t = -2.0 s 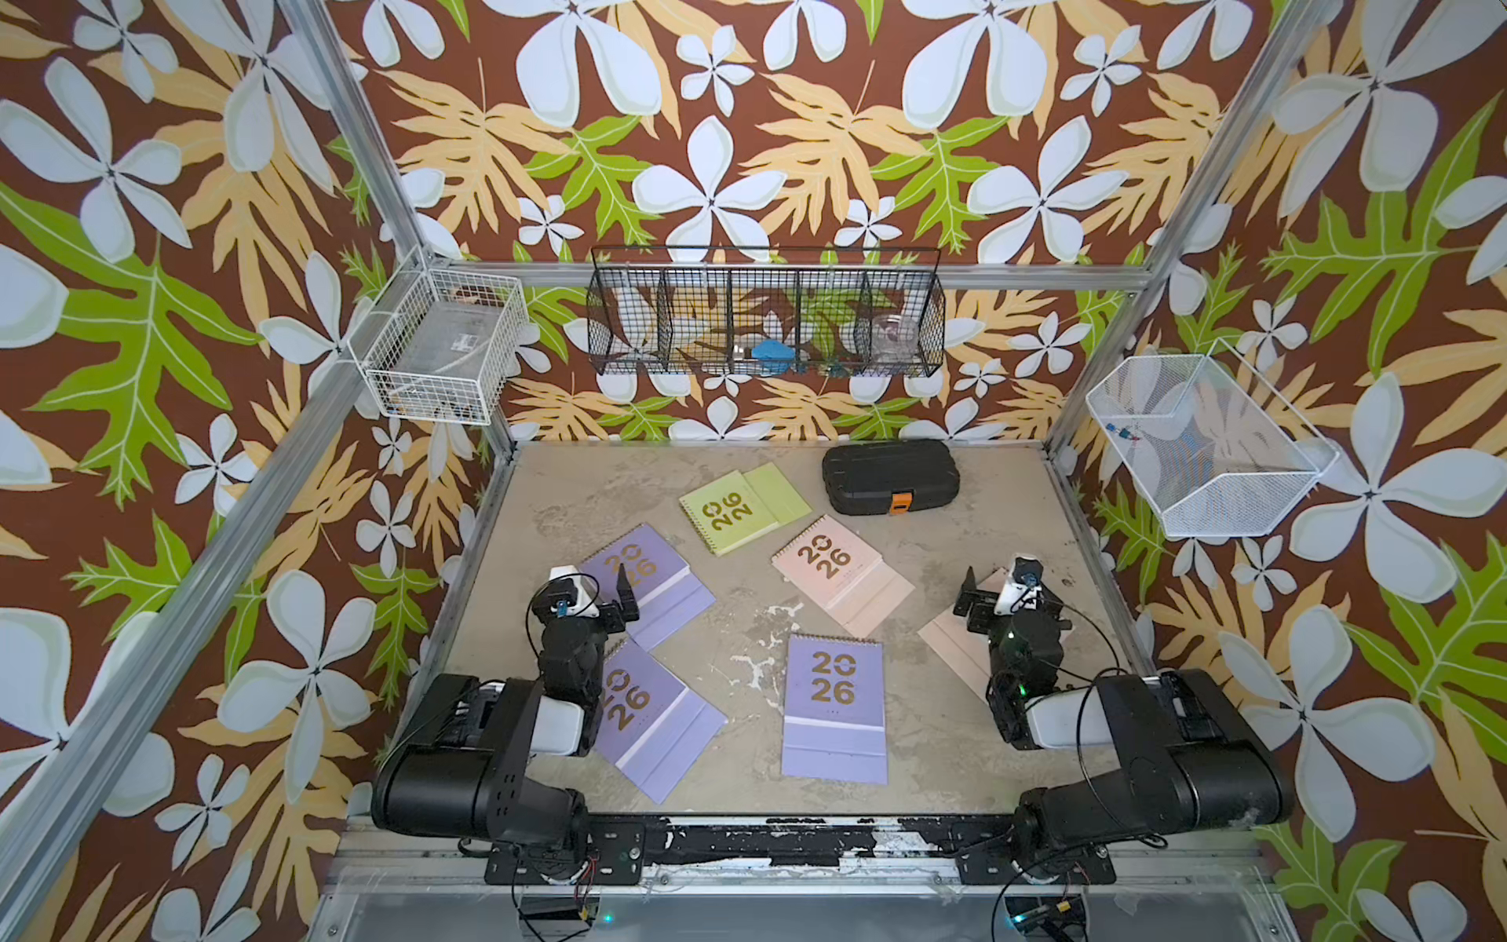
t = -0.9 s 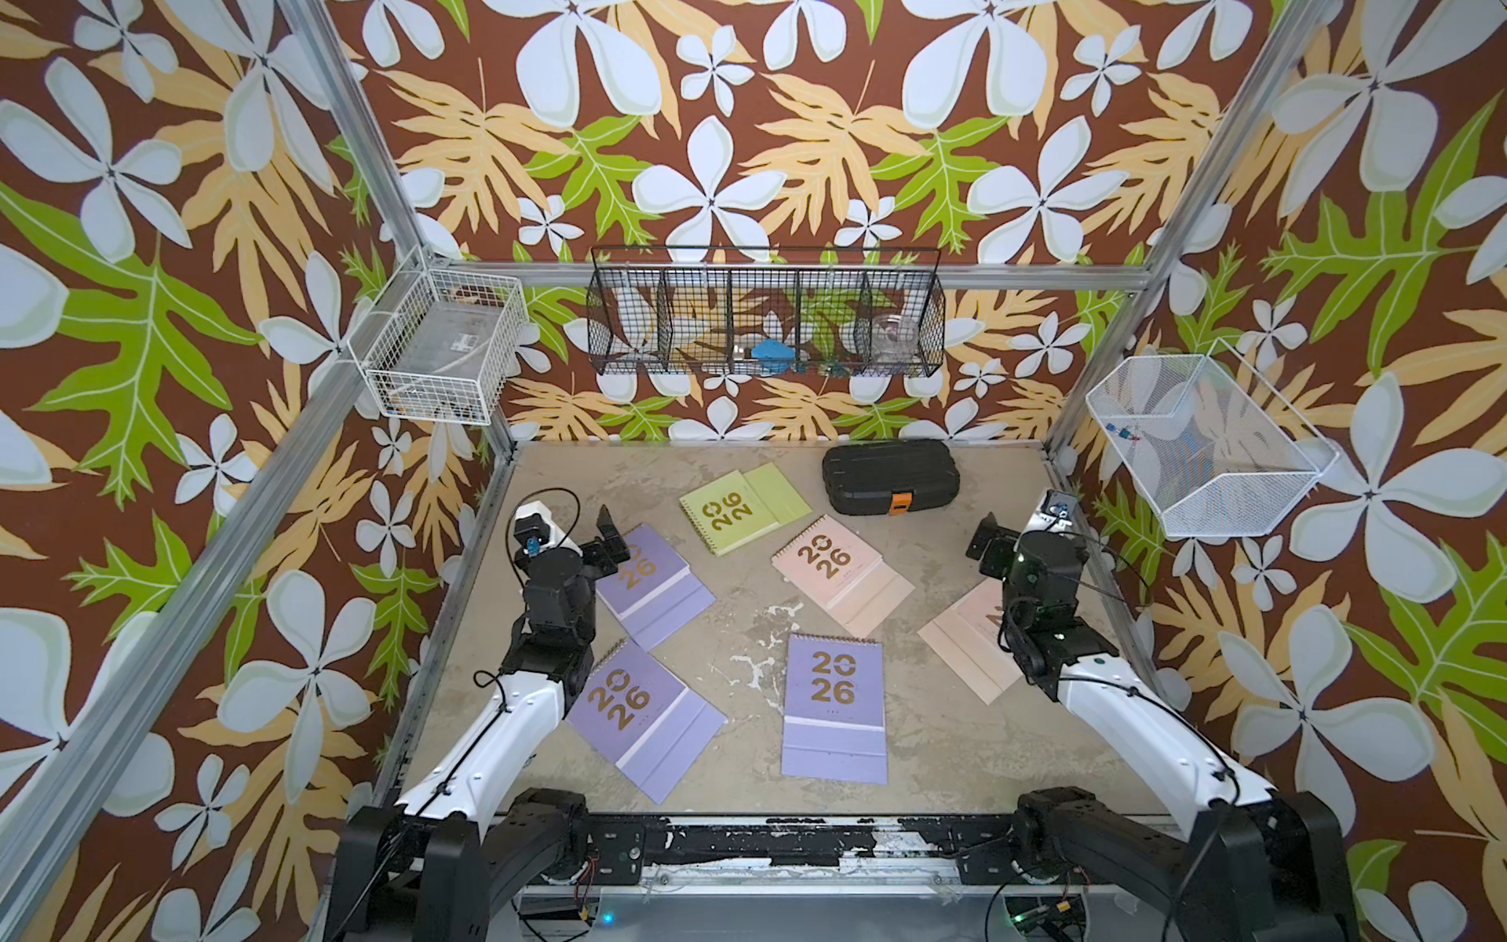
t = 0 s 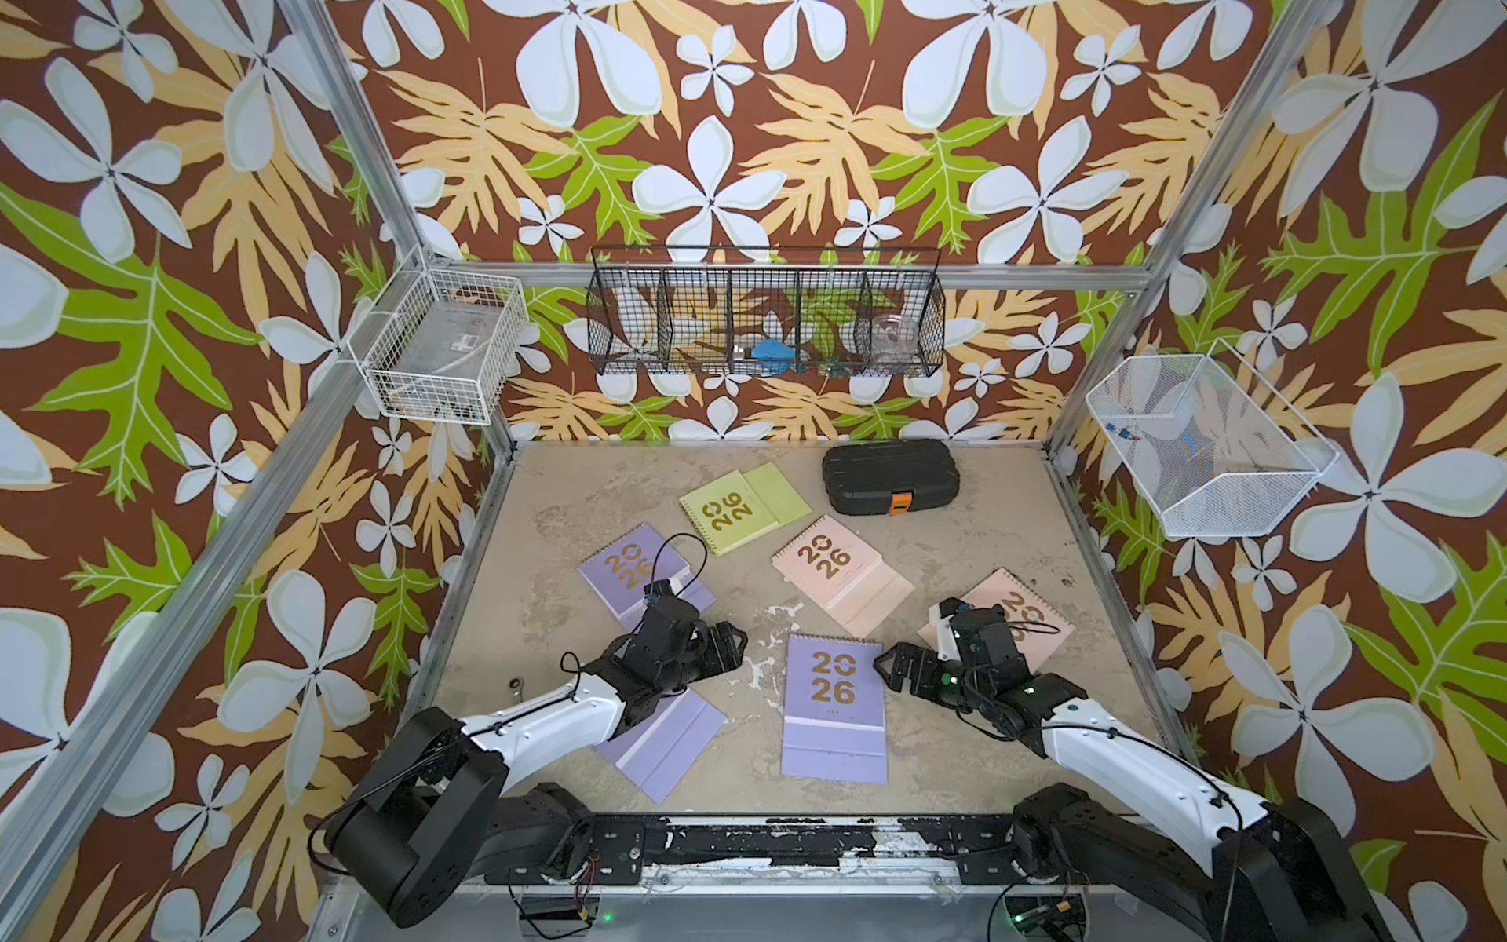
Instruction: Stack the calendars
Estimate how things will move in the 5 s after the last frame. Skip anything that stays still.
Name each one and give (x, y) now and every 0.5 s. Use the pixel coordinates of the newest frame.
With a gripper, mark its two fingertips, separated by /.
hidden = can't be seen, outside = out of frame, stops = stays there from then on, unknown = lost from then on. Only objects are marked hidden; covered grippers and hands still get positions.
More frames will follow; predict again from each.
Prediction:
robot's left gripper: (709, 650)/(745, 638) (734, 668)/(769, 655) (743, 673)/(777, 659) (746, 672)/(780, 657) (762, 618)/(795, 601) (792, 571)/(823, 550) (781, 596)/(813, 570) (784, 601)/(815, 574) (797, 598)/(823, 570) stops
robot's right gripper: (876, 663)/(922, 679) (847, 676)/(889, 690) (831, 678)/(871, 691) (825, 675)/(864, 687) (867, 609)/(908, 625) (873, 540)/(915, 552) (869, 548)/(908, 558) (860, 554)/(894, 563) (852, 553)/(880, 561) (864, 554)/(885, 565) (869, 548)/(889, 560)

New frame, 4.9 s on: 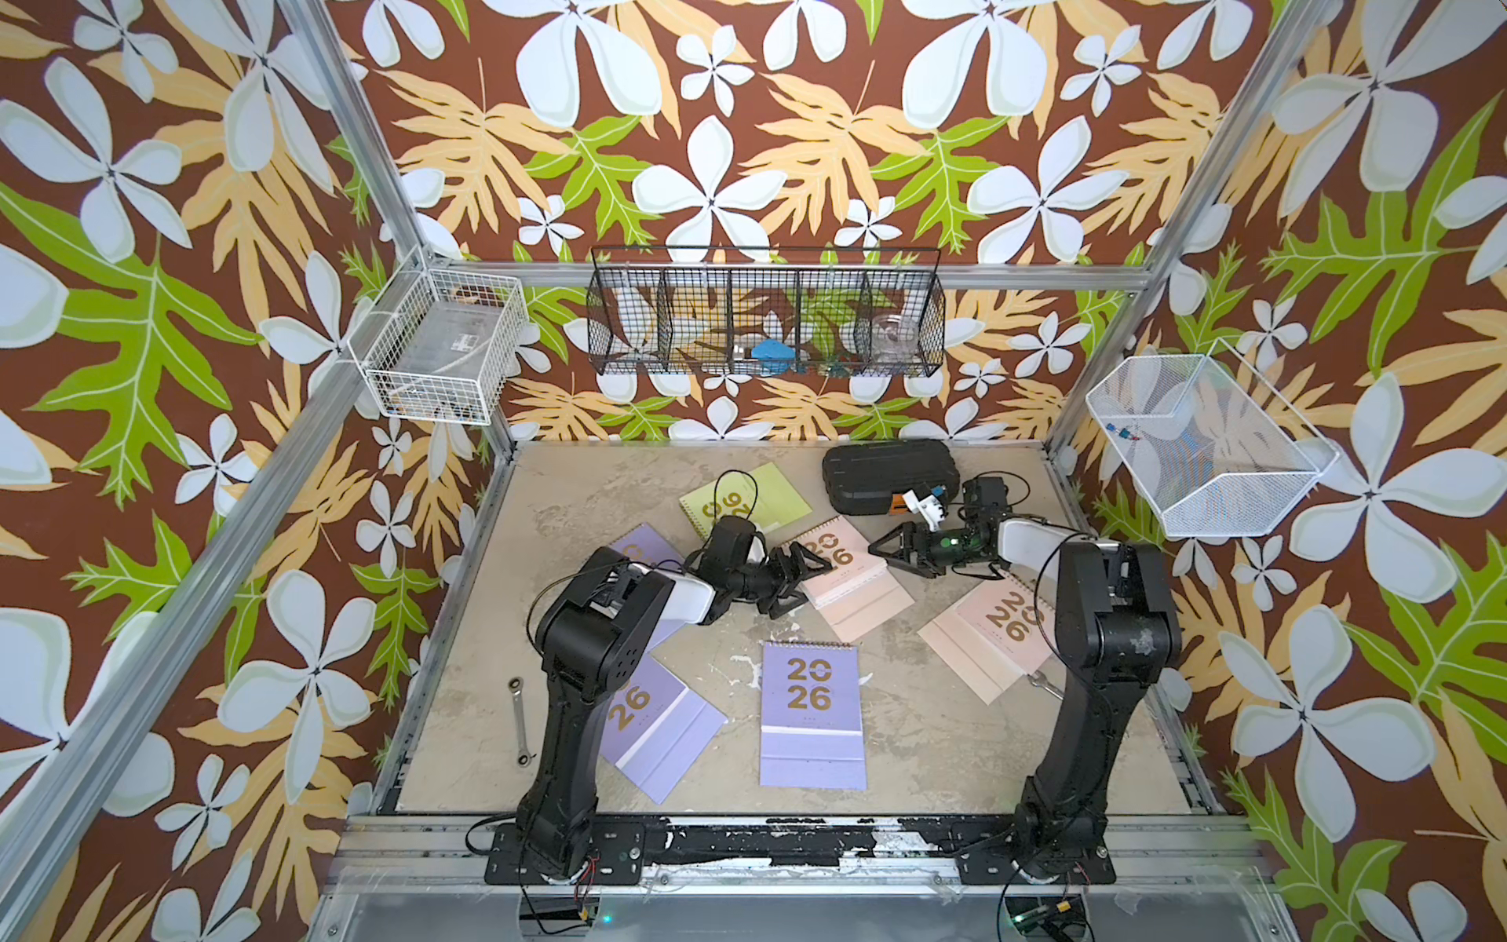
pink 2026 calendar: (845, 579) (848, 579) (850, 577) (853, 577) (855, 574) (855, 571) (857, 566) (865, 567) (882, 592) (861, 642) (835, 688)
robot's left gripper: (808, 597)/(831, 568) (809, 597)/(832, 567) (813, 595)/(835, 565) (815, 594)/(836, 563) (815, 593)/(835, 563) (817, 594)/(838, 564) (817, 594)/(837, 563) (806, 576)/(825, 544) (781, 575)/(804, 545) (737, 616)/(766, 588) (722, 656)/(750, 626)
robot's right gripper: (869, 549)/(885, 560) (873, 556)/(899, 568) (869, 557)/(889, 568) (876, 556)/(890, 567) (879, 551)/(889, 557) (870, 556)/(874, 564) (873, 551)/(877, 555) (882, 552)/(885, 555) (902, 583)/(905, 586) (881, 634)/(884, 637) (857, 682)/(860, 685)

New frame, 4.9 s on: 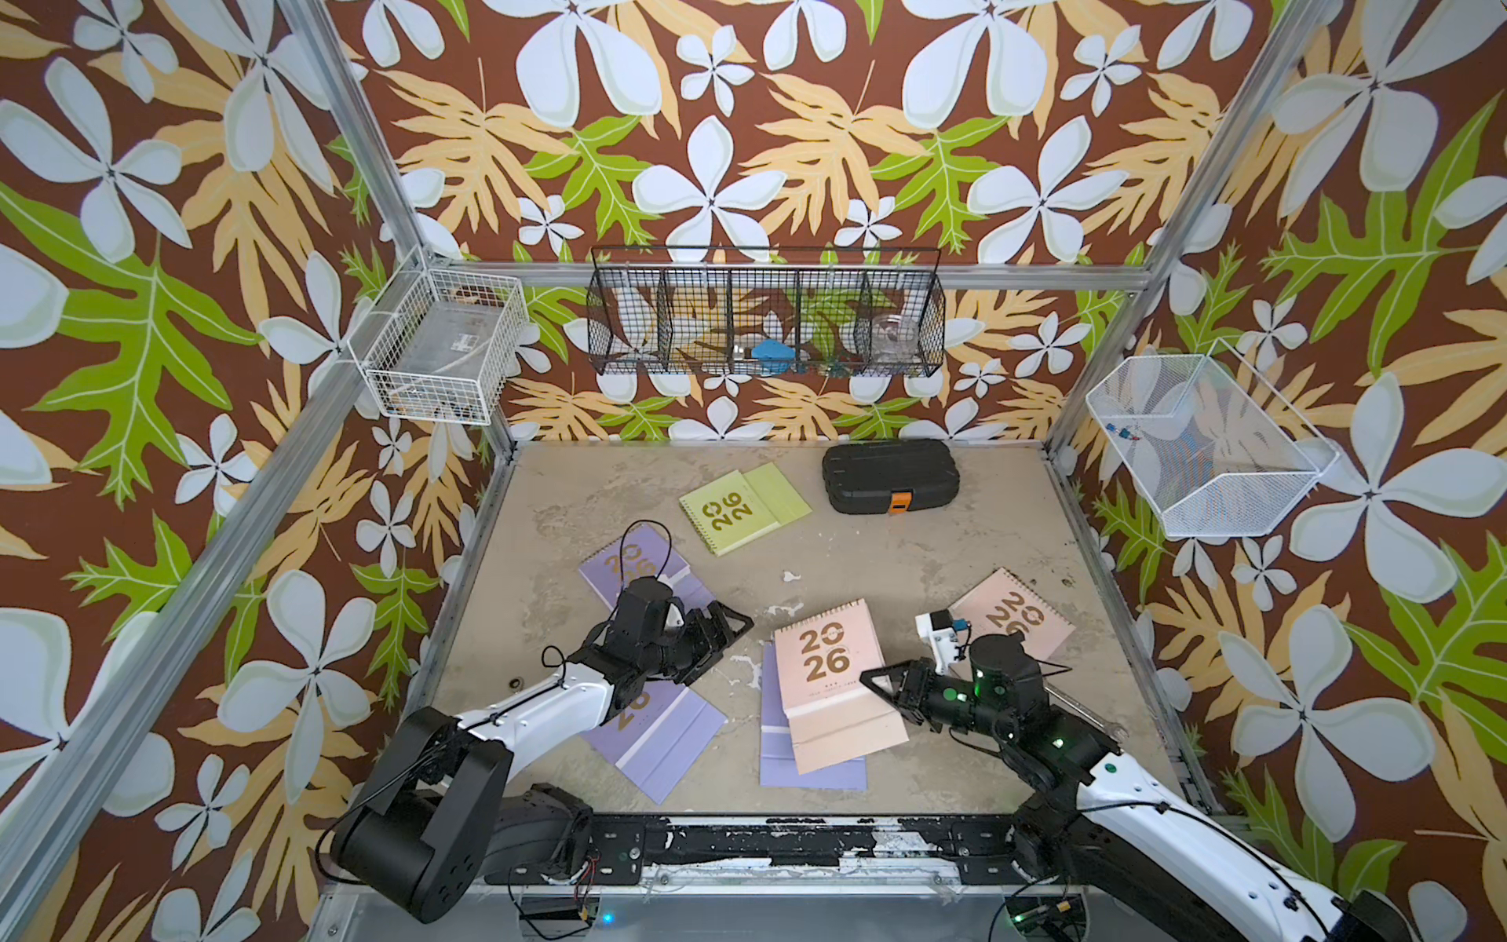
pink 2026 calendar: (838, 685) (819, 697) (819, 700) (818, 705) (817, 709) stops
robot's left gripper: (722, 652)/(751, 622) (736, 668)/(762, 637) (750, 675)/(776, 644) (755, 676)/(781, 645) (757, 678)/(783, 647) (761, 672)/(786, 641) (762, 671)/(787, 640) (762, 667)/(787, 636) (758, 646)/(786, 617) (763, 621)/(793, 593) (786, 599)/(816, 571)
robot's right gripper: (861, 677)/(864, 681) (842, 689)/(845, 693) (844, 694)/(847, 698) (839, 698)/(842, 702) (841, 701)/(848, 710) (842, 706)/(853, 718) (842, 707)/(857, 723) (843, 699)/(864, 722) (868, 662)/(895, 688) (955, 617)/(994, 654) (1018, 600)/(1065, 643)

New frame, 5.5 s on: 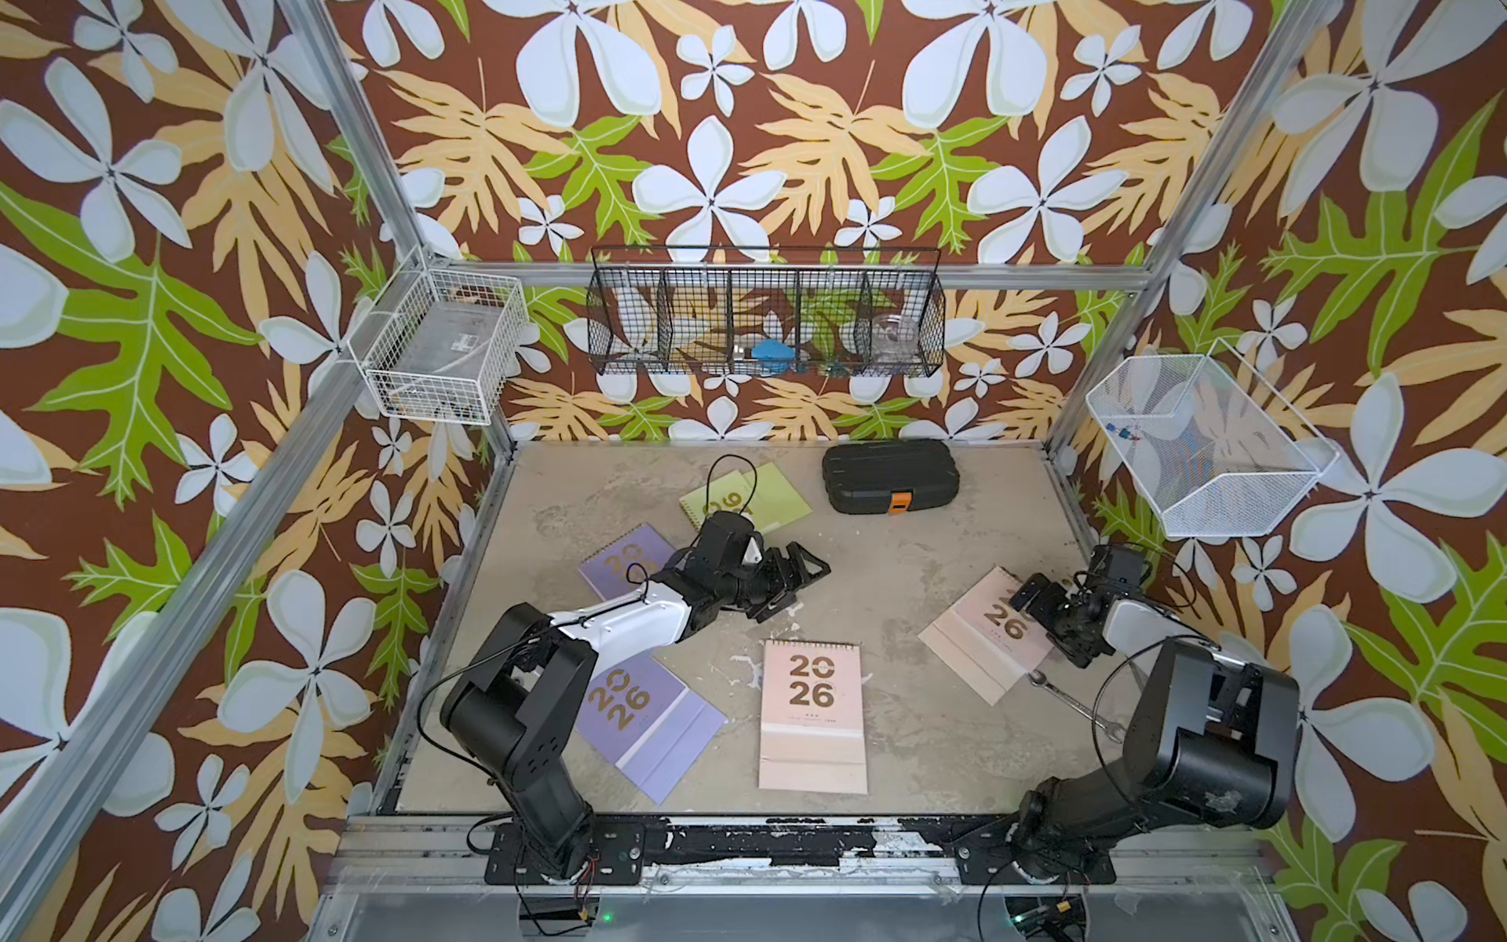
pink 2026 calendar: (994, 633) (977, 629) (958, 629) (931, 627) (921, 626) (921, 626) (918, 624) (922, 617) (923, 612) (918, 599) (916, 592)
robot's left gripper: (797, 596)/(829, 569) (801, 592)/(833, 566) (813, 586)/(845, 561) (833, 588)/(861, 567) (852, 600)/(866, 591) (863, 600)/(868, 597) stops
robot's right gripper: (1014, 600)/(1058, 640) (990, 583)/(1031, 618) (969, 585)/(1007, 619) (938, 592)/(973, 624) (942, 613)/(978, 648) (937, 612)/(970, 646) (936, 606)/(965, 640) (939, 601)/(965, 633) (945, 594)/(965, 625) (952, 579)/(963, 600) (951, 566)/(957, 582)

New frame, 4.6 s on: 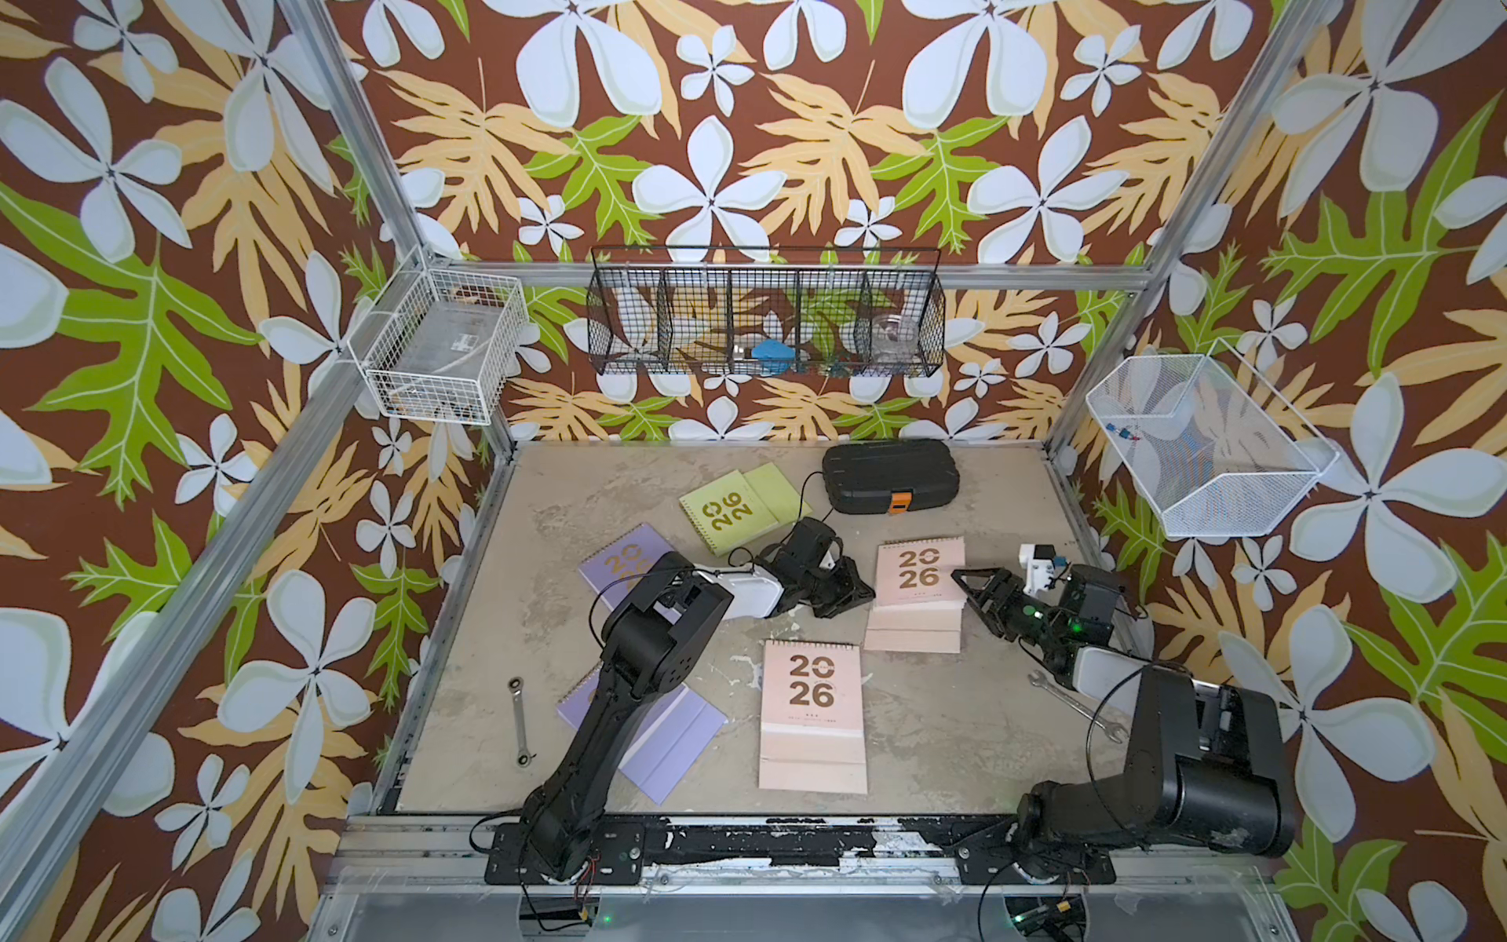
pink 2026 calendar: (916, 596) (916, 591) (918, 593) (916, 592) (916, 591) (924, 591) (891, 634) (850, 676) (828, 695) stops
robot's left gripper: (875, 600)/(878, 598) (874, 602)/(877, 600) (875, 609)/(878, 607) (871, 604)/(874, 601) (861, 598)/(868, 592) (837, 585)/(844, 578) (798, 602)/(805, 595) (756, 630)/(764, 623) (745, 657)/(753, 650) (745, 667)/(753, 660) (748, 671)/(756, 664)
robot's right gripper: (952, 574)/(961, 593) (951, 562)/(957, 580) (939, 563)/(944, 584) (936, 569)/(941, 580) (943, 577)/(946, 581) (956, 573)/(958, 577) (924, 623)/(926, 626) (884, 660)/(886, 663) (859, 682)/(862, 686) stops

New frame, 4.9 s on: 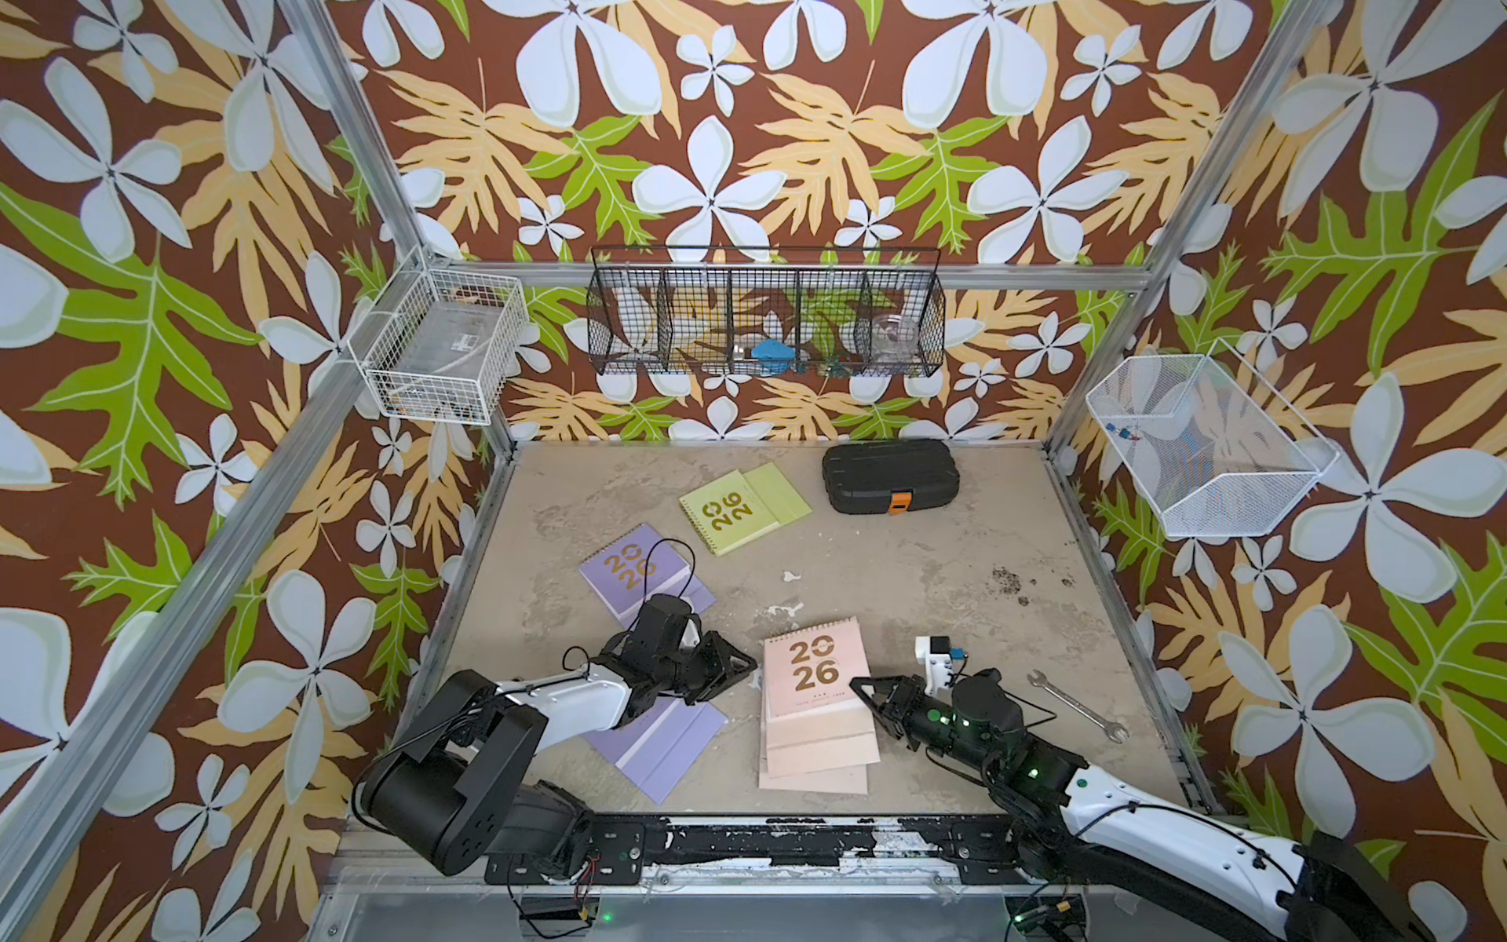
robot's left gripper: (748, 671)/(755, 664) (754, 672)/(761, 664) (759, 670)/(767, 663) (761, 666)/(769, 659) (762, 664)/(770, 657) (761, 655)/(774, 643) (704, 620)/(718, 603) (661, 558)/(678, 531) (666, 513)/(683, 481) (685, 526)/(700, 494) (694, 531)/(708, 499)
robot's right gripper: (852, 683)/(854, 687) (848, 684)/(851, 688) (848, 687)/(854, 696) (852, 693)/(861, 706) (854, 690)/(867, 707) (859, 668)/(879, 691) (840, 630)/(872, 646) (808, 557)/(841, 571) (785, 511)/(816, 524) (767, 476)/(796, 489) (756, 497)/(782, 510)

